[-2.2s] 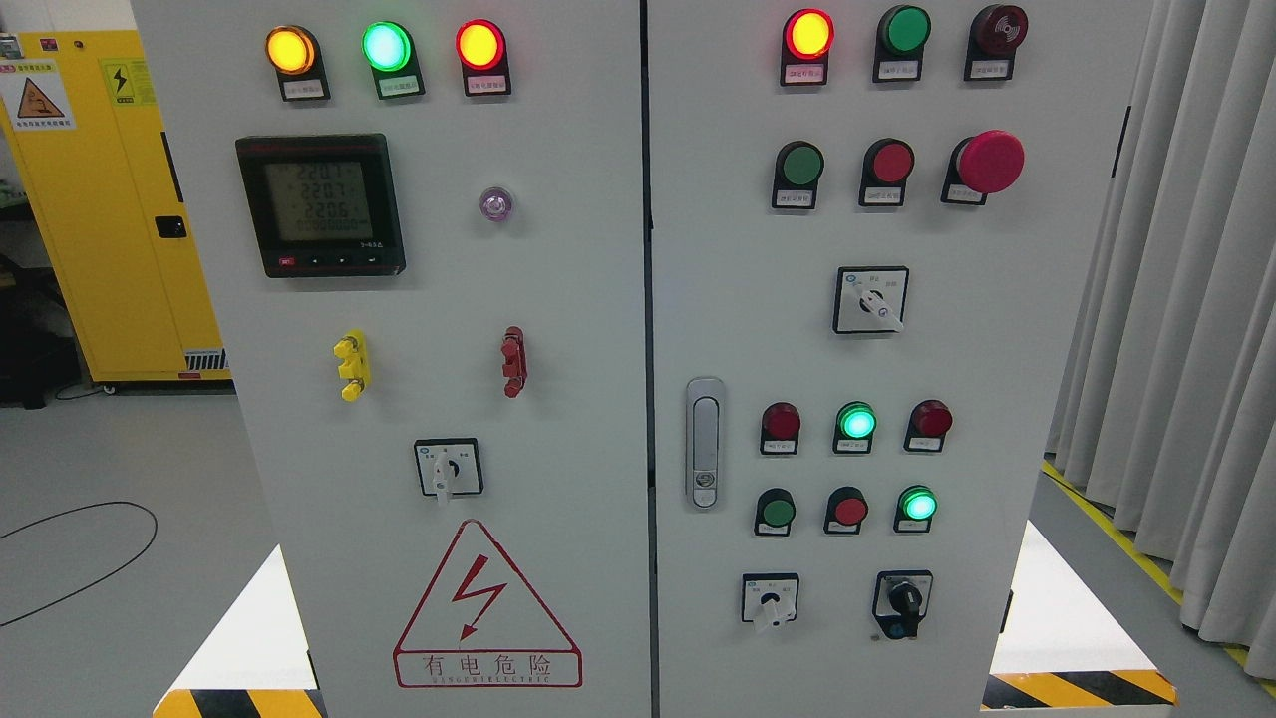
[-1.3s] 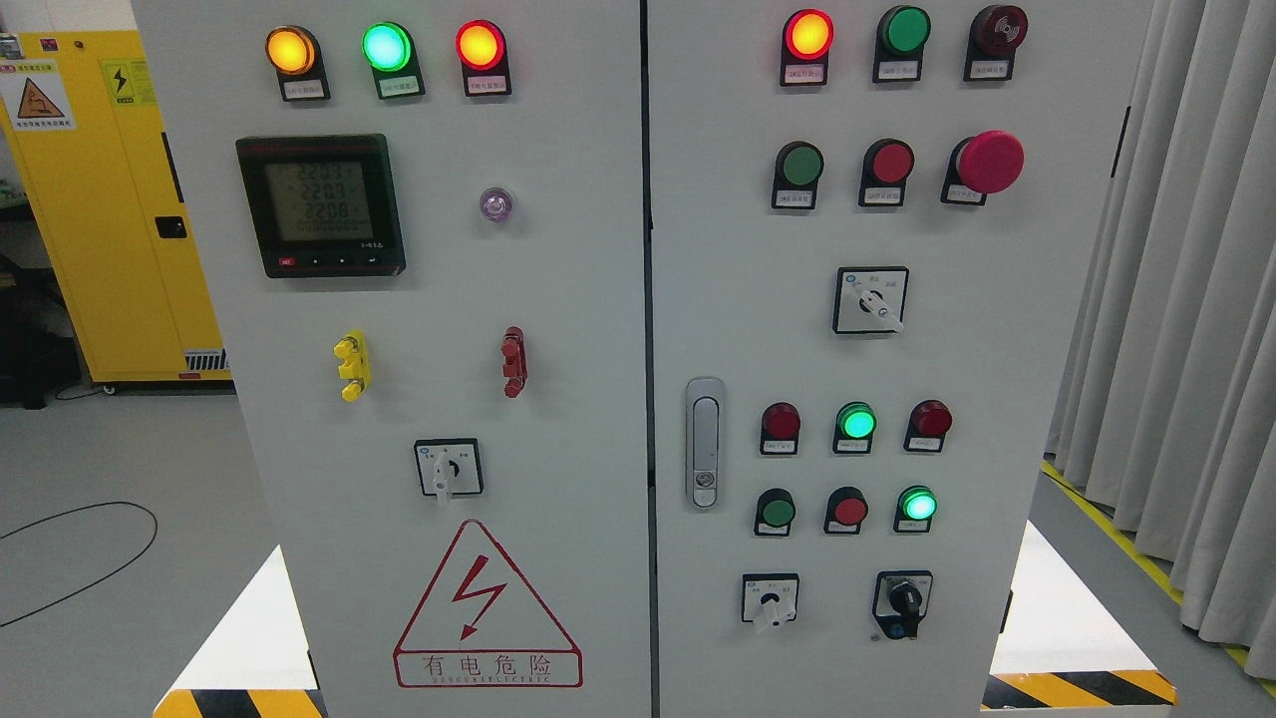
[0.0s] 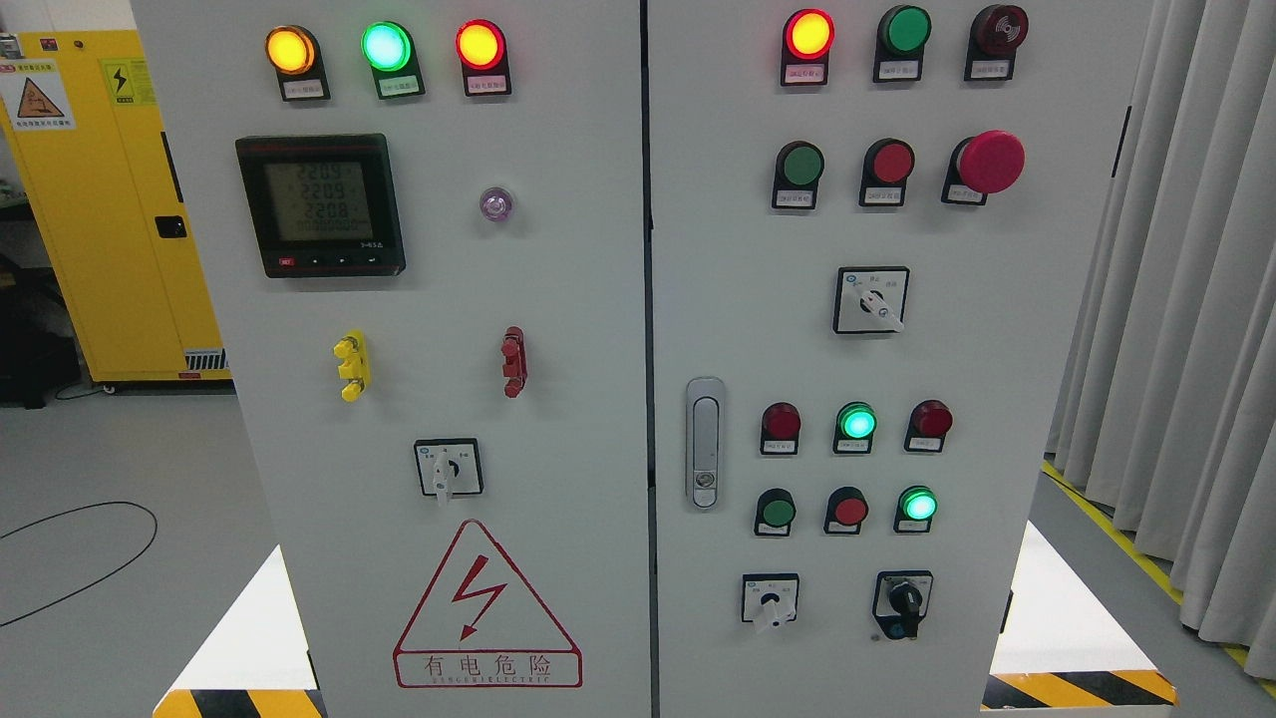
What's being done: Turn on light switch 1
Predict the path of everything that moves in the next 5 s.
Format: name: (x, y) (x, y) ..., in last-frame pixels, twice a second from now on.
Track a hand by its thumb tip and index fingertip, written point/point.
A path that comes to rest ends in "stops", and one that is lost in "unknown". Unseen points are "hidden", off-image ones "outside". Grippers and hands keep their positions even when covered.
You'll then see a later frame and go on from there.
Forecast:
grey robot hand: outside outside outside outside outside (393, 658)/(373, 659) (417, 597)/(395, 610) (428, 562)/(407, 576) (437, 537)/(411, 551) (437, 514)/(411, 531) (437, 498)/(412, 515)
human hand on the left: outside outside outside outside outside (52, 261)/(58, 268) (99, 273)/(104, 283) (76, 289)/(70, 299) outside outside outside
human hand on the right: outside outside outside outside outside (62, 243)/(68, 251) outside (122, 294)/(127, 300) (106, 297)/(112, 305) outside outside

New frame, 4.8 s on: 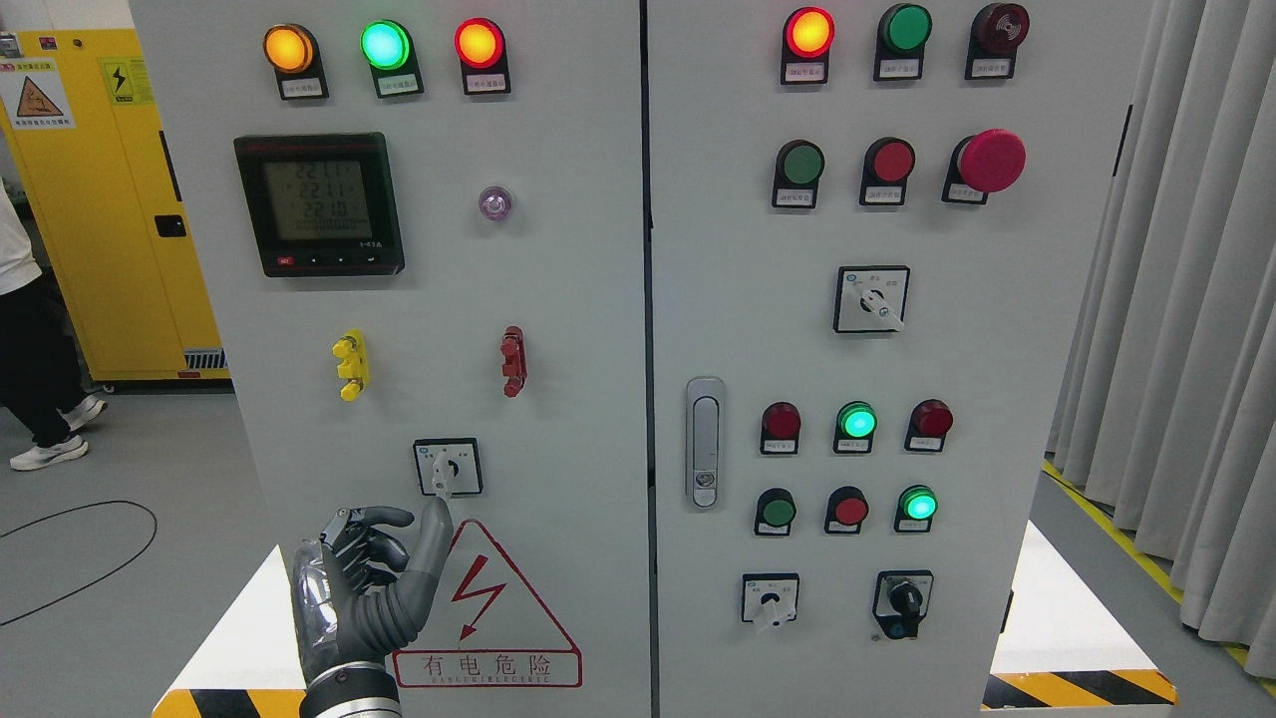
grey robot hand: (437, 501)/(411, 519) (438, 494)/(415, 510) (443, 487)/(421, 505) (447, 480)/(425, 498) (451, 478)/(429, 494) stops

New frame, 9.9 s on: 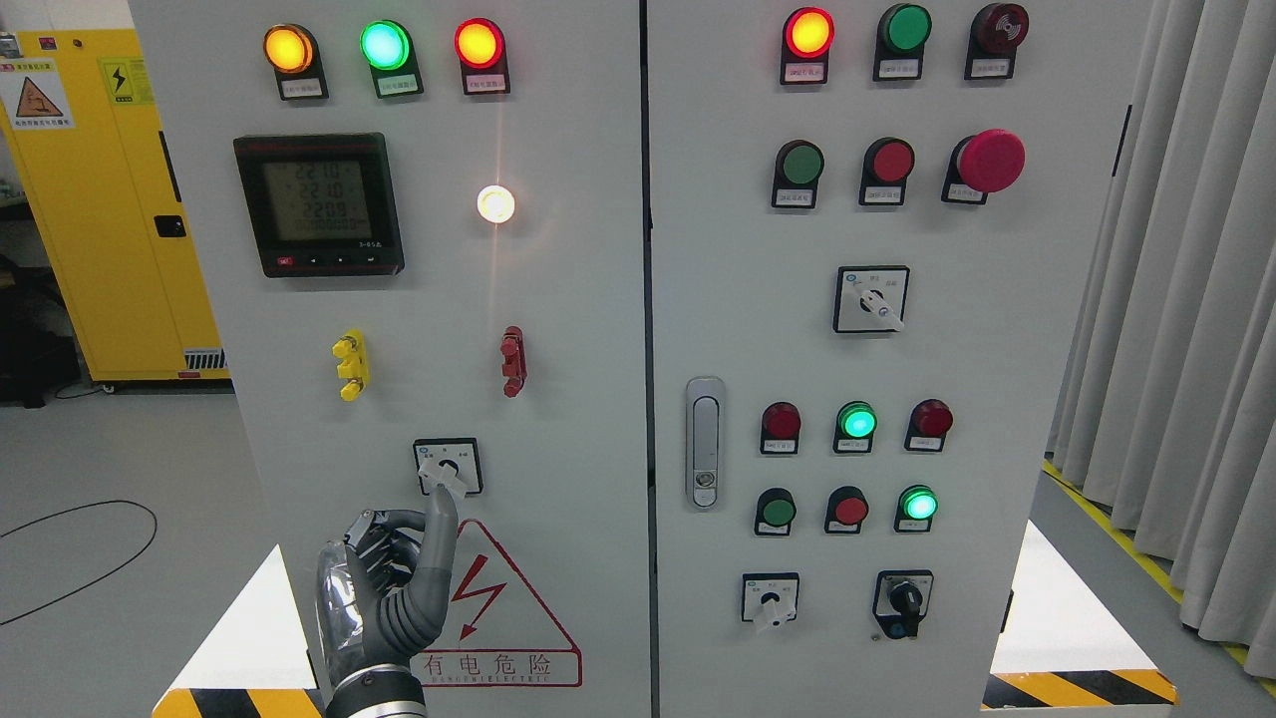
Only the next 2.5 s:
grey robot hand: (441, 487)/(425, 521) (415, 586)/(399, 598) outside outside outside outside

